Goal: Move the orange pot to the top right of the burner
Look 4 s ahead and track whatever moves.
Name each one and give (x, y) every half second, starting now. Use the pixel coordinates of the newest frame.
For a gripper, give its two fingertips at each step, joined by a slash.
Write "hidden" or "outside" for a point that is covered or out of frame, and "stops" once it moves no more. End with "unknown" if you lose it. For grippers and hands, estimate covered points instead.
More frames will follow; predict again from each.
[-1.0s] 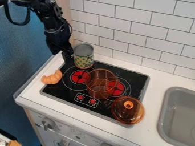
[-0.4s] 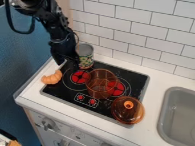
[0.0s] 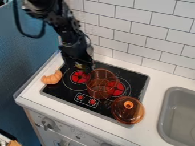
translucent orange pot: (101, 84) (101, 84) (101, 84) (104, 84) (113, 77) (126, 73) (142, 72) (140, 75) (138, 77)
robot gripper: (87, 74)/(70, 68) (93, 78)/(80, 69) (97, 80)/(89, 73) (98, 80)/(95, 77) (106, 73)/(103, 71) (117, 70)/(114, 67) (131, 69)/(128, 66) (130, 71)/(126, 68) (128, 74)/(123, 70)

